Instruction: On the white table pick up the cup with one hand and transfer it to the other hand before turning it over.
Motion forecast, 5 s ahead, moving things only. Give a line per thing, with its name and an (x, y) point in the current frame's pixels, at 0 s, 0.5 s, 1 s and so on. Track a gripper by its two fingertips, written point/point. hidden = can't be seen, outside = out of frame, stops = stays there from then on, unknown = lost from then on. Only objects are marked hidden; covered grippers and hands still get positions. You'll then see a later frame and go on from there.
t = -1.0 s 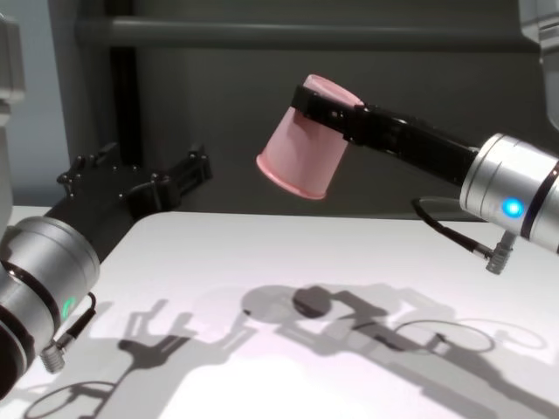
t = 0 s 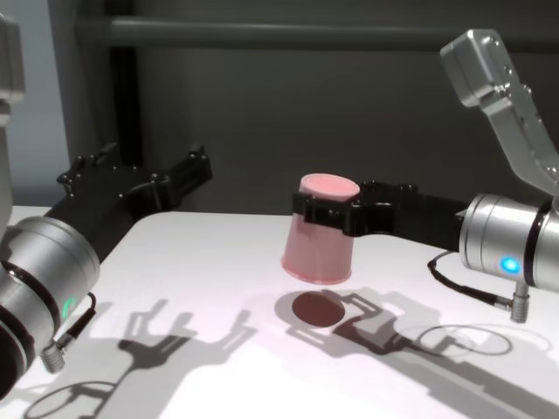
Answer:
pink cup: (321, 229) (322, 245) (322, 257) (320, 263) (317, 272) (315, 278) stops
robot's right gripper: (296, 199)/(336, 187) (296, 220)/(335, 206) (293, 229)/(333, 214) (293, 235)/(332, 220) (291, 236)/(334, 221) (285, 219)/(336, 206) (305, 169)/(360, 160) (360, 148)/(422, 139) (406, 158)/(474, 147) (437, 175)/(510, 160) (458, 194)/(534, 176)

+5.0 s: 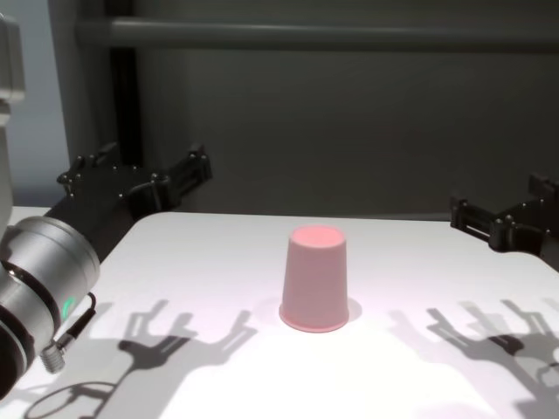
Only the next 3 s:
robot's right gripper: (458, 194)/(534, 176) (469, 208)/(546, 191) (473, 212)/(551, 196) stops

